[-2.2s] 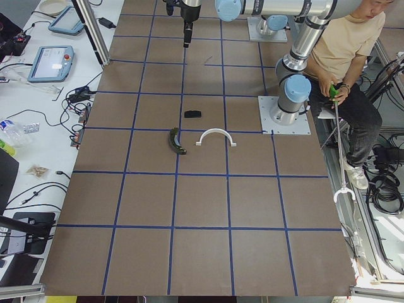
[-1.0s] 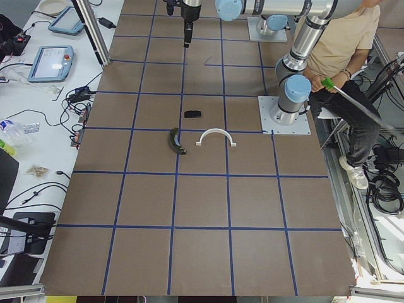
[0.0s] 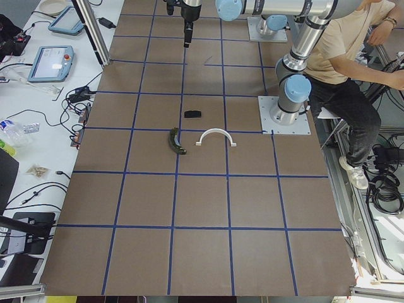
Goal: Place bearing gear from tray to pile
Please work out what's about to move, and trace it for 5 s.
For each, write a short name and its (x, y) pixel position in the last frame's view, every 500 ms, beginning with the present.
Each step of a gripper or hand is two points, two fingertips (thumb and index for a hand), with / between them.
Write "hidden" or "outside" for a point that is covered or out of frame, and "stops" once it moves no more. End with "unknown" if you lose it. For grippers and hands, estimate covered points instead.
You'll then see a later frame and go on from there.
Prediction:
hand on the left: outside outside outside outside (377, 89)/(377, 96) (376, 88)/(377, 95) (380, 87)/(380, 94) (387, 88)/(387, 95) (392, 87)/(392, 94) (398, 87)/(398, 94) (403, 86)/(403, 94)

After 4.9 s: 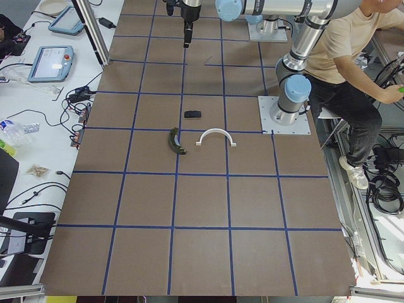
small black bearing gear: hidden hidden hidden hidden hidden hidden hidden (180, 27) (184, 45) (188, 57) (193, 68)
hand on the left: (403, 86)/(403, 94) outside outside outside outside outside outside (402, 70)/(403, 77) (400, 71)/(402, 78) outside outside
robot's right gripper: outside outside outside outside outside outside (180, 10)/(179, 8) (180, 31)/(179, 29) (185, 54)/(184, 52) (191, 69)/(191, 67) (193, 71)/(192, 66)

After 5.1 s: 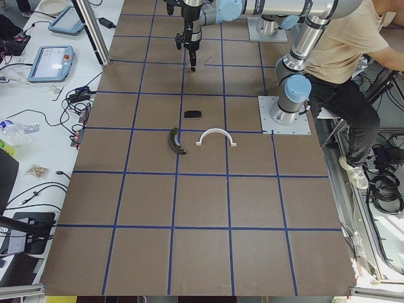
small black bearing gear: (193, 69) (193, 69) (193, 69) (193, 69) (193, 69) (193, 69) (193, 69) (193, 69) (189, 72) (183, 77) (181, 89)
hand on the left: outside outside outside (394, 75)/(393, 83) (384, 74)/(383, 82) (375, 74)/(373, 81) (382, 70)/(382, 77) (389, 66)/(390, 73) (393, 65)/(394, 73) (395, 66)/(395, 74) outside
robot's left gripper: (186, 48)/(186, 34) (184, 51)/(185, 37) (182, 64)/(181, 51) (183, 65)/(182, 54) (189, 71)/(188, 60) (194, 74)/(193, 64) (195, 75)/(194, 66) (194, 73)/(194, 69) (189, 72)/(189, 69) (182, 78)/(182, 75) (182, 92)/(182, 89)
robot's right gripper: (193, 70)/(192, 64) (186, 53)/(185, 44) (182, 22)/(181, 14) (183, 1)/outside outside outside outside outside outside stops

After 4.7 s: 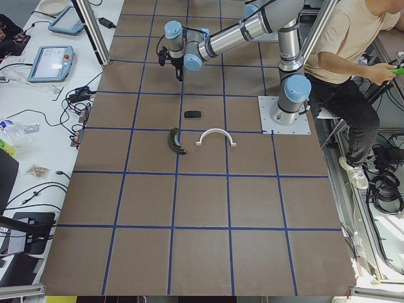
small black bearing gear: (181, 79) (181, 93) (181, 107) (182, 115) (183, 119) (184, 122) stops
small black bearing gear: hidden hidden hidden hidden hidden hidden (182, 3) hidden hidden hidden (199, 71)
robot's left gripper: (181, 82)/(181, 79) (183, 98)/(184, 95) (185, 114)/(186, 111) (186, 120)/(187, 117) (185, 122)/(186, 117) (181, 121)/(185, 108) (182, 113)/(186, 100) (186, 91)/(188, 78) (189, 65)/(192, 53) (189, 55)/(192, 43) (187, 49)/(191, 37)
robot's right gripper: outside outside outside outside outside outside (181, 7)/(180, 5) (183, 27)/(184, 25) (190, 53)/(190, 51) (196, 67)/(197, 65) (196, 69)/(198, 64)

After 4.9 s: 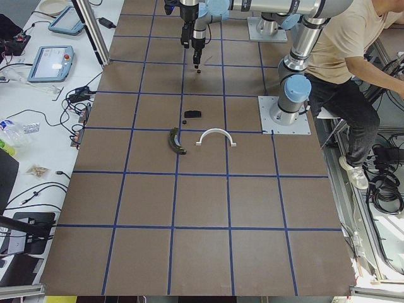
small black bearing gear: (199, 71) (199, 71) (199, 71) (199, 71) (199, 71) (199, 71) (199, 71) (199, 72) (195, 72) (191, 71) (189, 87)
robot's left gripper: (187, 49)/(191, 37) (189, 50)/(191, 38) (190, 60)/(192, 48) (191, 69)/(192, 59) (192, 74)/(193, 64) (194, 75)/(195, 66) (197, 77)/(198, 68) (197, 77)/(198, 71) (196, 74)/(197, 72) (190, 75)/(190, 72) (189, 87)/(189, 84)
robot's right gripper: (197, 69)/(198, 65) (191, 63)/(194, 55) (185, 37)/(187, 29) (192, 14)/(193, 7) outside outside stops

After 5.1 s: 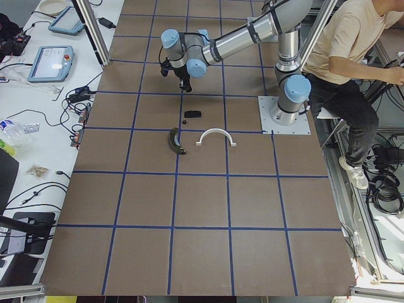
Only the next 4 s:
small black bearing gear: (189, 89) (188, 107) (188, 116) (190, 119) (191, 121) stops
hand on the left: outside (381, 71)/(383, 77) (371, 72)/(372, 78) (356, 72)/(354, 80) (341, 73)/(337, 82) (339, 72)/(333, 82) (345, 72)/(338, 82) (351, 73)/(345, 83) (355, 74)/(349, 84)
hand on the right: outside outside outside outside (331, 80)/(327, 87) (335, 80)/(331, 88) (341, 81)/(337, 89) (348, 82)/(344, 90) (352, 83)/(348, 91)
robot's left gripper: (189, 90)/(189, 87) (188, 112)/(189, 109) (189, 120)/(190, 117) (189, 122)/(190, 119) (190, 125)/(191, 120) (188, 124)/(190, 110) (183, 91)/(184, 78) (183, 47)/(185, 35) (191, 42)/(192, 30)

